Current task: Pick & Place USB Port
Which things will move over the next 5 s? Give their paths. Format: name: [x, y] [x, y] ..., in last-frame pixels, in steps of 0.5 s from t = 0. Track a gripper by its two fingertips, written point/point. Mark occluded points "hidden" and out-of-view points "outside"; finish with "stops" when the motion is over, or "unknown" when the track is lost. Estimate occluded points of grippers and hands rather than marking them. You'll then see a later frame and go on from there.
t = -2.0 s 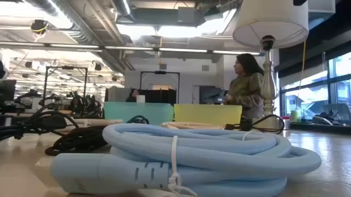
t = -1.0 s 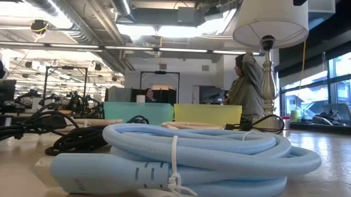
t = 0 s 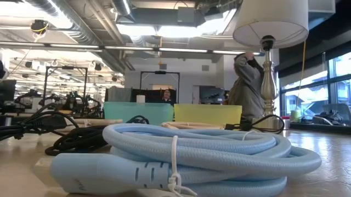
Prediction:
robot's left gripper: outside outside outside outside outside [119, 8]/[119, 8] outside [83, 3]/[83, 3] outside outside outside

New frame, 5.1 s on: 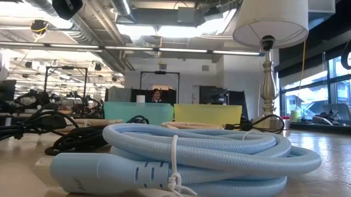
small black cable: hidden hidden hidden [191, 61] [195, 78] [202, 106] hidden hidden hidden hidden hidden
robot's left gripper: outside outside [96, 1]/[96, 1] [97, 3]/[97, 3] [98, 3]/[98, 3] [98, 3]/[98, 3] [98, 3]/[98, 3] [98, 3]/[98, 3] [97, 5]/[97, 5] stops
robot's right gripper: outside outside outside [186, 42]/[187, 42] [196, 85]/[196, 85] [201, 109]/[202, 109] [207, 113]/[209, 113] [205, 107]/[210, 107] [235, 48]/[237, 53] [272, 92]/[273, 91] [266, 130]/[268, 128]

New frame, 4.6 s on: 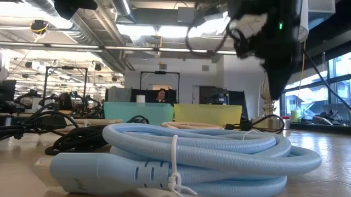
thin black USB cable: [256, 125] [252, 125] [248, 125] [245, 125] [249, 125] [249, 102] [231, 76] [203, 56] [207, 95] hidden hidden
robot's right gripper: [273, 104]/[275, 103] [267, 131]/[269, 129] [259, 92]/[257, 90] [258, 113]/[257, 109] [266, 134]/[266, 133] [258, 112]/[258, 112] [216, 50]/[216, 50] [210, 66]/[210, 66] [218, 104]/[218, 104] [217, 111]/[217, 111] [207, 103]/[212, 106]

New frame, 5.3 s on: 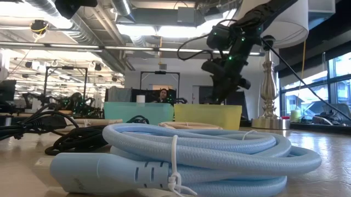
bundled black cable: [33, 124] [33, 124] [33, 124] [33, 124] [33, 124] [33, 124] [40, 116] [59, 97] [77, 77] [88, 66] hidden
robot's left gripper: [96, 6]/[96, 6] [96, 6]/[96, 6] [95, 7]/[95, 7] [88, 4]/[88, 4] outside outside [27, 80]/[31, 64] [11, 144]/[21, 132] [27, 149]/[28, 148] [130, 2]/[130, 0] outside
robot's right gripper: [213, 100]/[218, 102] [214, 94]/[218, 94] [220, 68]/[222, 68] [247, 11]/[247, 11] outside outside outside [288, 3]/[287, 3] [287, 2]/[287, 3] outside outside

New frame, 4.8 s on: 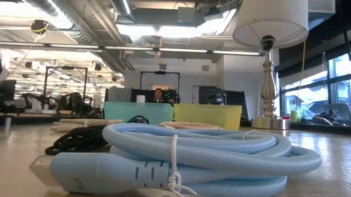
bundled black cable: hidden hidden hidden hidden hidden hidden hidden [224, 33] [210, 75] [209, 93] [207, 111]
robot's right gripper: outside outside outside outside outside outside outside [227, 43]/[228, 44] [215, 83]/[216, 83] [203, 112]/[203, 112] [207, 119]/[208, 119]

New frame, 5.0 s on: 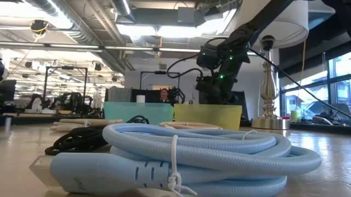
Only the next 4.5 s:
coiled black braided cable: [97, 136] [97, 136] [97, 136] [97, 136] [97, 136] [97, 136] [108, 135] hidden hidden hidden
robot's left gripper: outside outside outside [77, 49]/[82, 32] [92, 95]/[107, 76] [105, 140]/[124, 122] [122, 150]/[138, 137] [132, 120]/[134, 118] outside outside
robot's right gripper: [207, 119]/[208, 119] [202, 102]/[209, 104] [221, 17]/[222, 29] outside outside outside outside outside outside outside

